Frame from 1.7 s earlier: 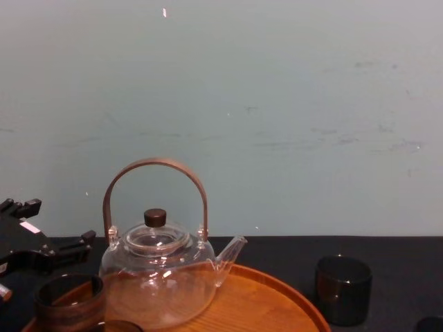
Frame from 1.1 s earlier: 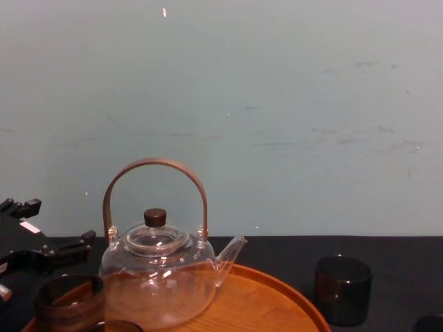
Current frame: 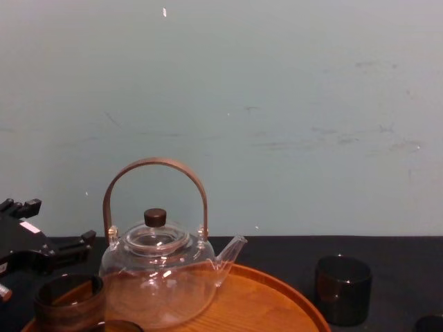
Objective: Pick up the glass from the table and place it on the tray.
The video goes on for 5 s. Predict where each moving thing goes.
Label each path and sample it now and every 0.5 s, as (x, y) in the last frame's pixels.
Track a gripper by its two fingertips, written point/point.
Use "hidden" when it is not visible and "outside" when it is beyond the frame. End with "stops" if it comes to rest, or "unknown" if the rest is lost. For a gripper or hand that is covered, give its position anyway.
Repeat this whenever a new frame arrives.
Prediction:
smoky grey glass cup: (431, 326) (431, 325) (433, 308) (409, 284) (342, 287) (282, 298) (248, 316) (240, 326) (237, 329) hidden hidden
right gripper: outside outside outside (393, 284)/(417, 244) (323, 291)/(347, 247) (259, 309)/(285, 260) (222, 331)/(251, 291) (217, 331)/(245, 318) (217, 331)/(245, 329) stops

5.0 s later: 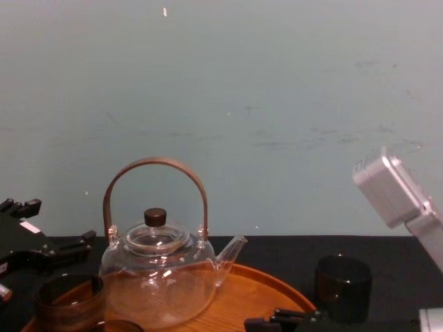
right gripper: (215, 331)/(246, 328) (260, 331)/(289, 326) (312, 331)/(338, 317) (382, 326)/(405, 287) (399, 303)/(432, 272) (389, 297)/(426, 273) (358, 290)/(398, 266) (339, 288)/(379, 265) (328, 288)/(365, 265) (325, 287)/(361, 263) (322, 285)/(358, 261)

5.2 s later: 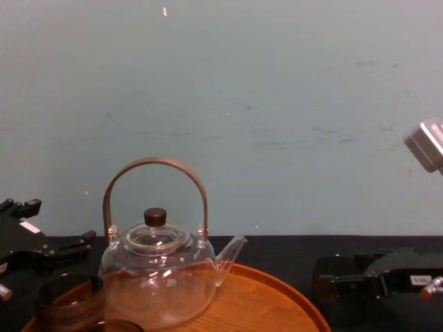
smoky grey glass cup: (341, 290) (343, 286) (355, 229) (322, 219) (274, 245) (259, 273) (258, 293) (261, 306) stops
right gripper: (320, 284)/(356, 261) (324, 279)/(359, 257) (339, 223)/(373, 199) (306, 214)/(338, 185) (257, 242)/(291, 209) (242, 271)/(275, 236) (241, 291)/(273, 256) (243, 308)/(275, 272) (244, 311)/(276, 275) (244, 313)/(278, 275) (255, 315)/(289, 275)

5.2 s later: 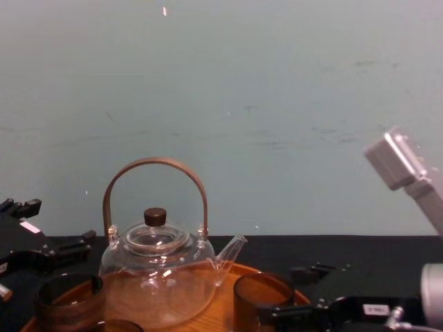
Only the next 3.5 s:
right gripper: (259, 315)/(293, 275) (310, 293)/(343, 253) (357, 273)/(388, 234) (383, 265)/(416, 229) (410, 257)/(442, 225) stops

